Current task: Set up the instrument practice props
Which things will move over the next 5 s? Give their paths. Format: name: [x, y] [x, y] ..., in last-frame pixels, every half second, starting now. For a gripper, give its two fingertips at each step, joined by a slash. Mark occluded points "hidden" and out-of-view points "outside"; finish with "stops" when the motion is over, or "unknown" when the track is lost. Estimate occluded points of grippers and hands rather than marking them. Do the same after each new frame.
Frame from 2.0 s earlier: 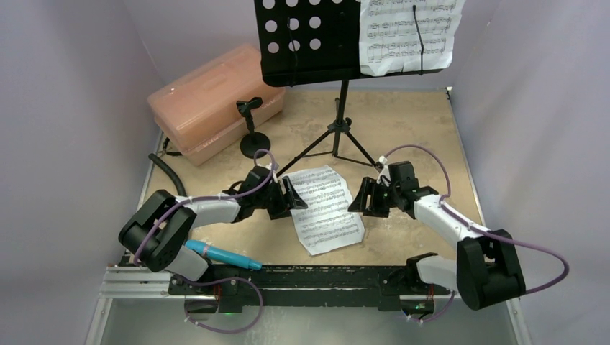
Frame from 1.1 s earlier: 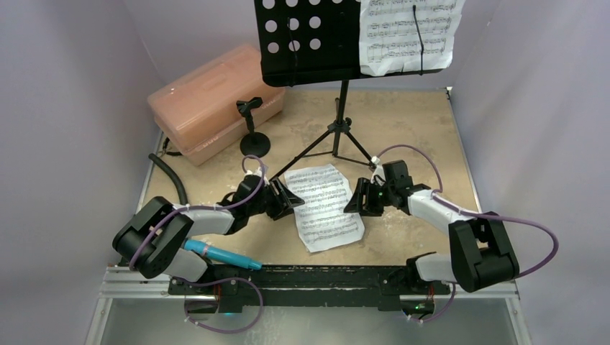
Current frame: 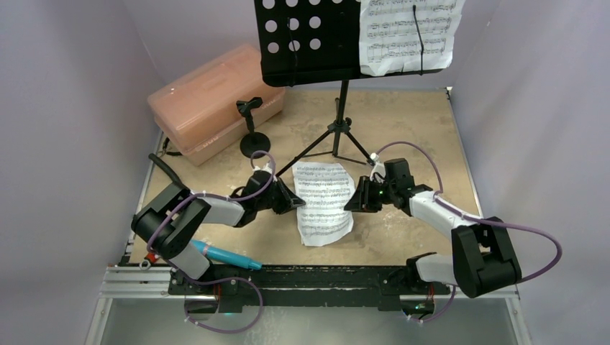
white sheet music page: [324, 202] [328, 196] [321, 177] [319, 171] [321, 164] [325, 165] [327, 162] [327, 162] [329, 159] [332, 155] [338, 137]
left gripper: [305, 203]/[304, 205] [310, 194]/[309, 195] [302, 181]/[301, 183] [299, 178]/[298, 180] [295, 176]/[294, 178] [296, 177]/[295, 179] [296, 176]/[295, 178] [296, 174]/[295, 176] [297, 169]/[295, 172] [290, 157]/[291, 164] [279, 161]/[283, 166]
right gripper: [344, 208]/[349, 211] [345, 194]/[349, 196] [349, 183]/[352, 185] [350, 179]/[352, 181] [347, 174]/[349, 176] [342, 171]/[344, 173] [342, 167]/[344, 169] [342, 160]/[344, 161] [343, 156]/[345, 158] [346, 155]/[348, 156] [350, 141]/[352, 143]

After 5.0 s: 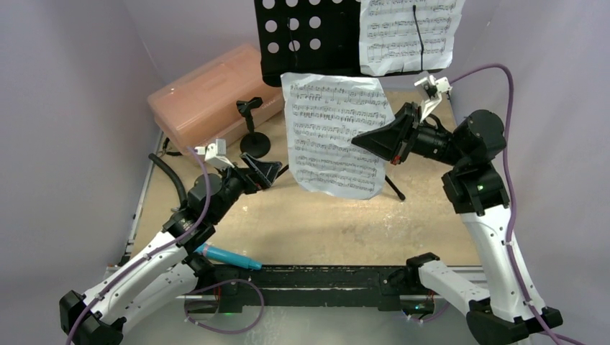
white sheet music page: [338, 135] [349, 101] [358, 64] [386, 26] [394, 10] [383, 9] [379, 11] [378, 6] [379, 3] [376, 2] [369, 2]
left gripper: [278, 161]/[282, 166] [274, 159]/[282, 182] [276, 152]/[287, 178] [265, 112]/[283, 135] [263, 86]/[272, 94] [283, 57]/[289, 61] [305, 55]/[310, 59] [302, 48]/[306, 51] [302, 44]/[305, 47] stops
right gripper: [351, 140]/[353, 142] [361, 112]/[363, 115] [370, 75]/[372, 77] [393, 38]/[395, 41] [400, 25]/[402, 27] [397, 19]/[399, 22] [393, 19]/[395, 22] [397, 9]/[399, 12] [397, 5]/[399, 8] [392, 3]/[394, 6] [385, 2]/[387, 5]

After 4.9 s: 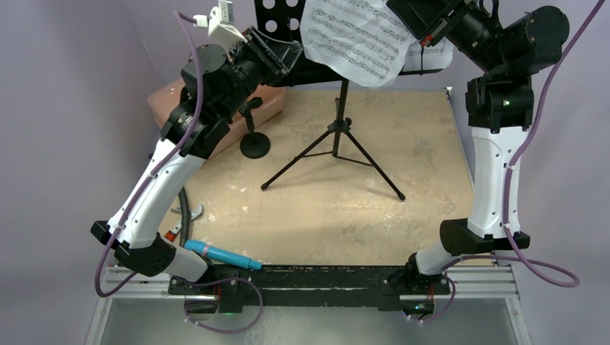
white sheet music page: [370, 2] [362, 3] [355, 4] [346, 6] [334, 9] [323, 11] [314, 10] [308, 9] [307, 9] [304, 11] [300, 11]
right gripper: [386, 2]/[388, 5] [379, 1]/[381, 4] [373, 1]/[375, 3] [365, 0]/[367, 2] [353, 1]/[355, 4] [341, 2]/[343, 5] [332, 1]/[334, 4] [328, 1]/[330, 4] [331, 4]/[333, 7] outside outside

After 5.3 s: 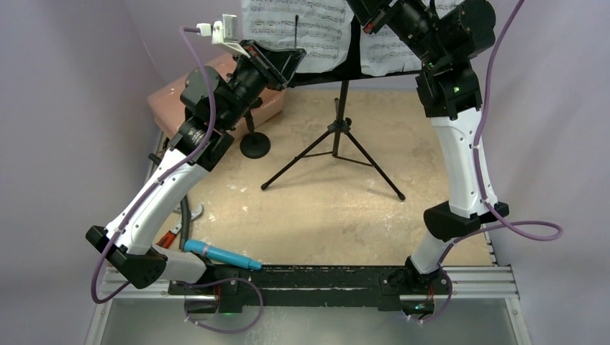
left gripper: [304, 50]/[306, 52] [306, 49]/[308, 52] [310, 48]/[314, 51] [296, 54]/[301, 58] [279, 69]/[285, 71] [254, 92]/[261, 93] [238, 129]/[247, 130] [260, 146]/[272, 156] [271, 131]/[286, 153] [251, 107]/[264, 119] [250, 103]/[259, 108]
right gripper: outside outside outside outside outside [363, 60]/[393, 45] [362, 117]/[389, 101] [355, 158]/[381, 145] [351, 170]/[374, 158] stops

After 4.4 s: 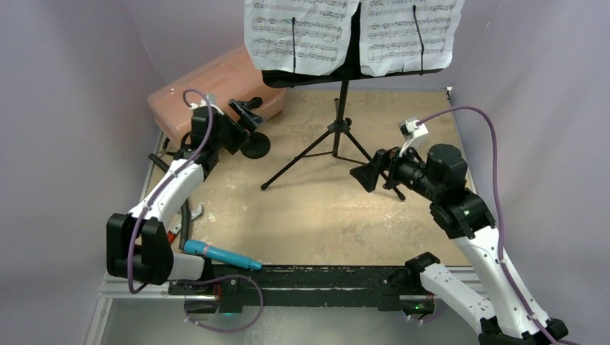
small black microphone stand: [253, 130] [253, 130] [253, 130] [251, 129] [249, 133] [245, 143] [248, 156] [291, 175] [313, 185] stops
left gripper: [252, 108]/[265, 121] [250, 103]/[259, 109] [253, 102]/[260, 104] [253, 103]/[258, 104] [253, 108]/[257, 110] [251, 122]/[255, 124] [257, 137]/[261, 140] [303, 161]/[305, 165] [327, 172]/[330, 176] [329, 175]/[332, 178] [325, 171]/[331, 176]

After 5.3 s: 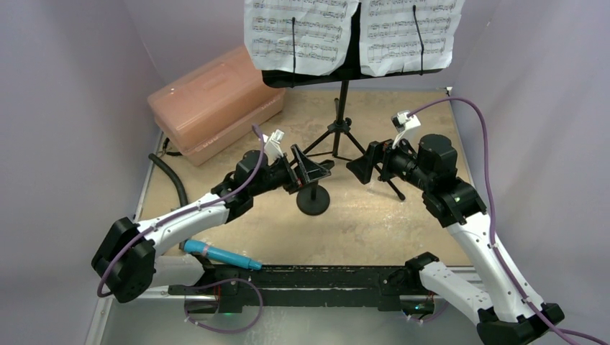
blue toy microphone: [222, 255] [222, 255] [222, 255] [222, 255] [222, 255] [225, 250] [230, 237] [237, 219] [236, 188] [231, 150] [239, 134]
left gripper: [321, 167]/[331, 174] [309, 156]/[320, 163] [276, 156]/[288, 161] [240, 203]/[239, 213] [218, 243]/[210, 256] [220, 243]/[214, 255] [226, 231]/[220, 242] [234, 212]/[228, 223] [236, 182]/[236, 189] [236, 148]/[246, 150] [250, 141]/[258, 140]

